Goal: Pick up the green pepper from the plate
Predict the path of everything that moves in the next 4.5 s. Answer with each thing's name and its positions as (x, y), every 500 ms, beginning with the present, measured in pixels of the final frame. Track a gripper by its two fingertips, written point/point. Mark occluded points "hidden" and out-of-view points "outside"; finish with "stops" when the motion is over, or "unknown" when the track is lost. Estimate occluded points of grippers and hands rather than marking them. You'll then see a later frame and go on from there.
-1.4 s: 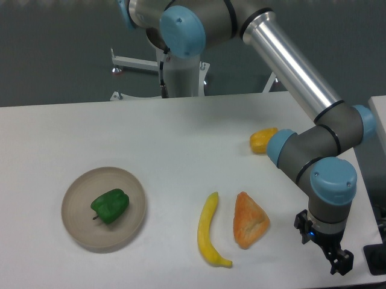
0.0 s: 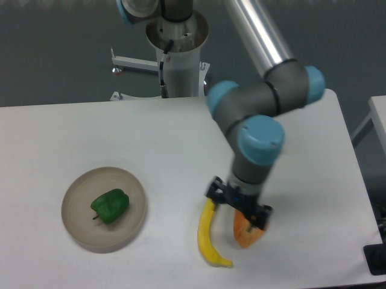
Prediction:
green pepper: (110, 206) (110, 206) (110, 206) (110, 206) (110, 206) (108, 207) (118, 208) (165, 205) (218, 200) (230, 198)
gripper: (255, 229)/(223, 210) (173, 197)/(144, 178) (136, 199)/(108, 181) (127, 205)/(101, 185) (124, 210)/(100, 191) (117, 210)/(102, 197) (116, 213)/(105, 203) (170, 209)/(158, 199) (233, 202)/(221, 191) (242, 201)/(230, 191)

